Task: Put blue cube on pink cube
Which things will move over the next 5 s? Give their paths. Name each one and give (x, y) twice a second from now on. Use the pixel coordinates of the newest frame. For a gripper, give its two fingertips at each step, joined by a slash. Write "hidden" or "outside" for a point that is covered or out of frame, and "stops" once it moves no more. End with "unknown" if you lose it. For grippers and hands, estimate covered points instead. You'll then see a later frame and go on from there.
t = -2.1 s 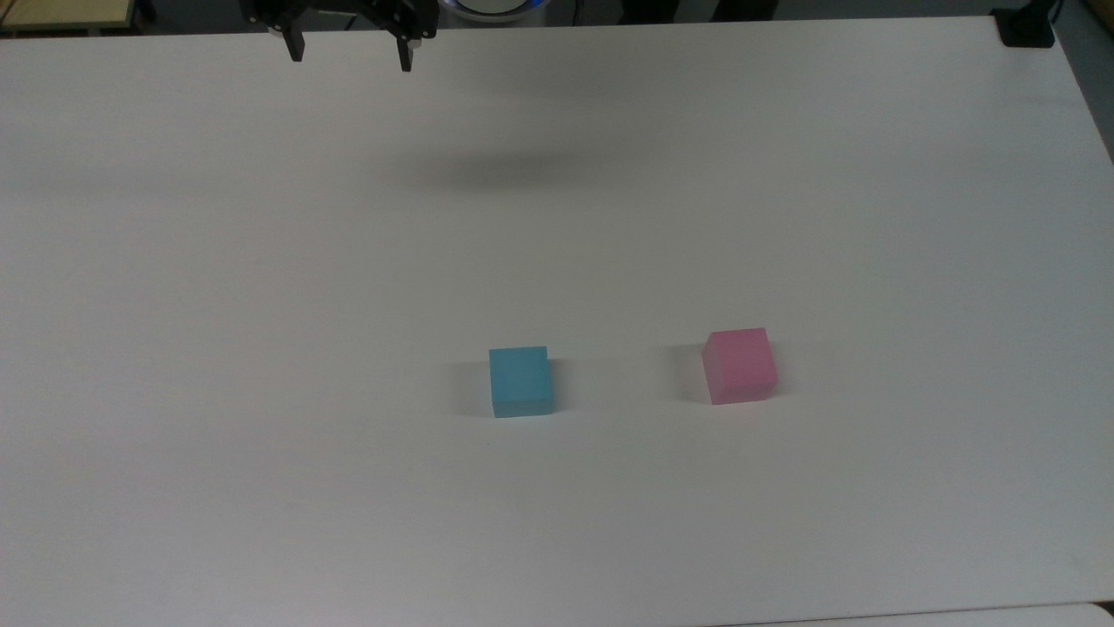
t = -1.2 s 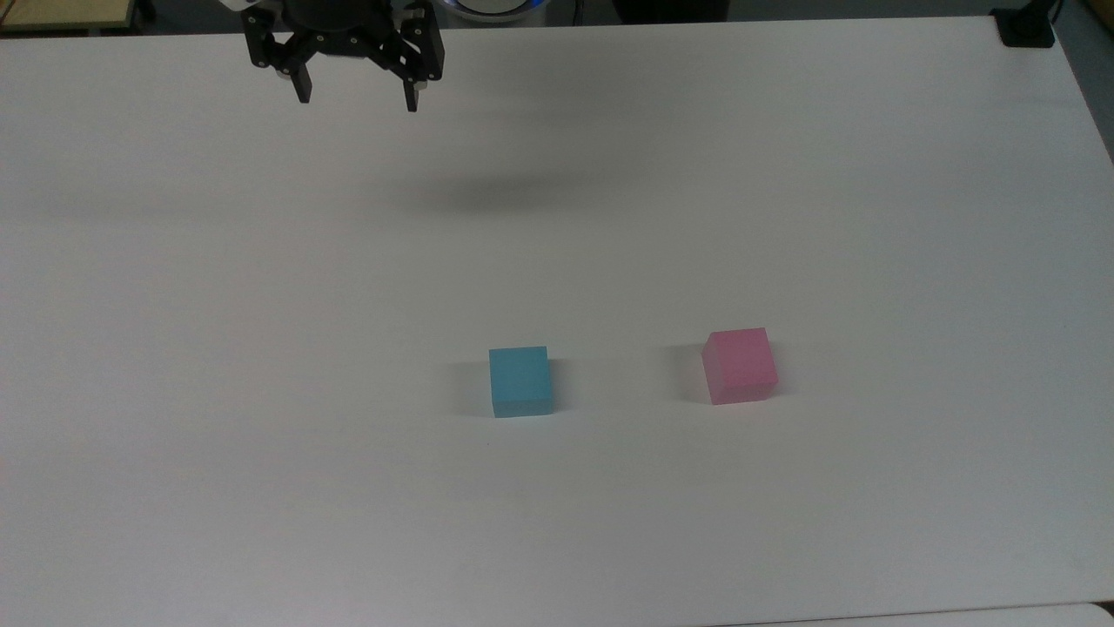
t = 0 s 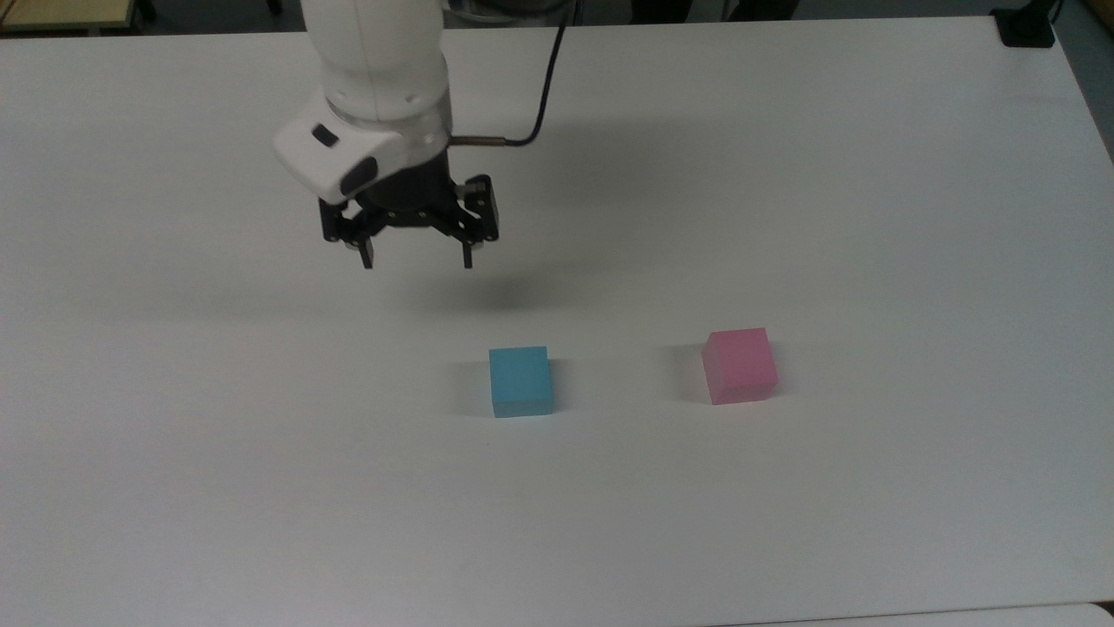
blue cube: (520, 381) (520, 381) (521, 383) (522, 385) (522, 385) (524, 384) (526, 384) (522, 385) (522, 385) (524, 388) (504, 364)
gripper: (368, 266)/(460, 264) (427, 330)/(513, 323) (446, 360)/(528, 351) (461, 377)/(541, 366) (461, 383)/(542, 371) (464, 388)/(545, 376) (475, 388)/(555, 375) (486, 387)/(566, 374) (487, 389)/(564, 378) (499, 393)/(552, 385) (486, 386)/(542, 379)

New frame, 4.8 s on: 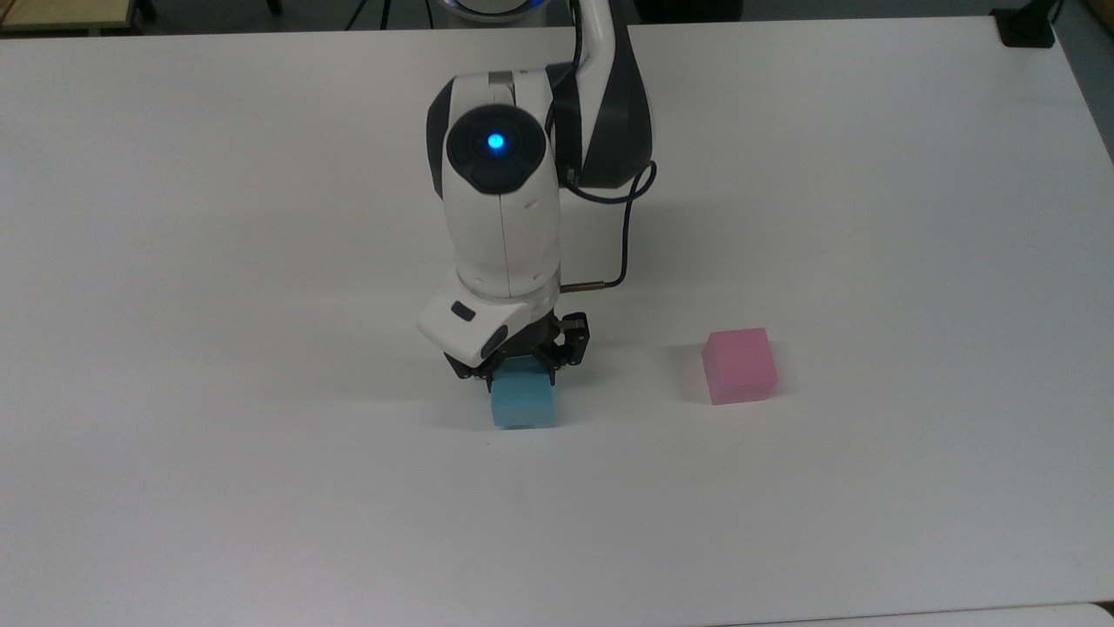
blue cube: (522, 392) (463, 302) (454, 253) (494, 248) (503, 247) (515, 247) (544, 249) (632, 237) (704, 243) (746, 272) (752, 313)
gripper: (497, 394)/(550, 386) (435, 302)/(498, 298) (424, 253)/(489, 250) (473, 245)/(539, 242) (472, 244)/(538, 240) (483, 244)/(549, 240) (510, 246)/(575, 241) (592, 235)/(654, 224) (665, 231)/(724, 218) (724, 264)/(781, 254) (719, 312)/(773, 302)

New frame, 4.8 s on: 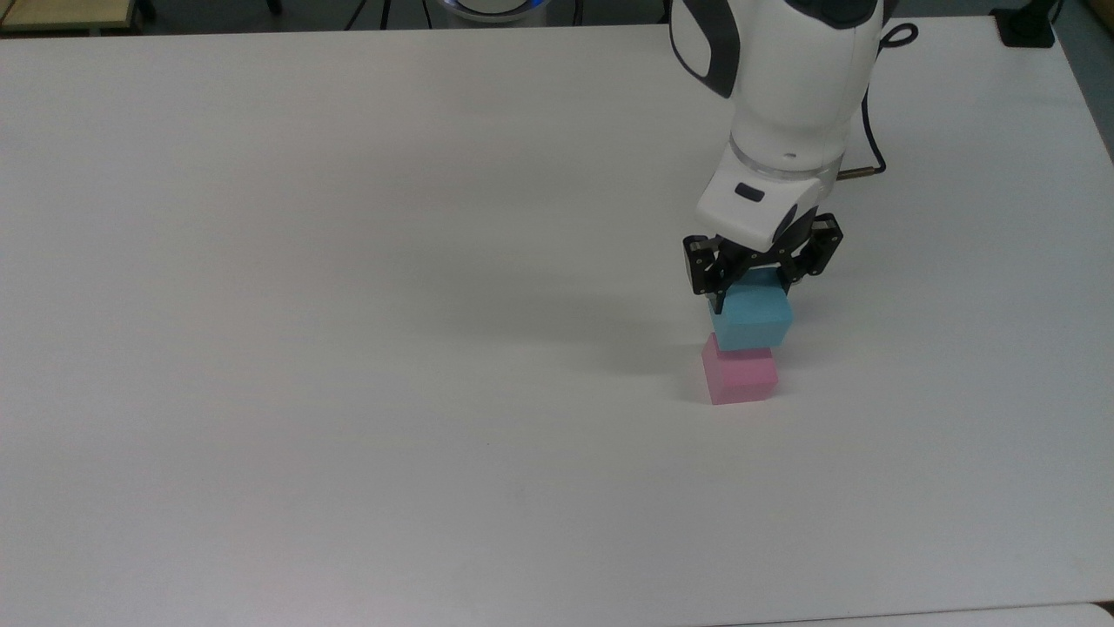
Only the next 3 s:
blue cube: (750, 308) (756, 324) (761, 337) stops
gripper: (722, 305)/(776, 294) (726, 334)/(778, 325) (724, 333)/(793, 322) (726, 302)/(813, 290) (556, 177)/(662, 183) outside/(438, 12) outside/(441, 15)

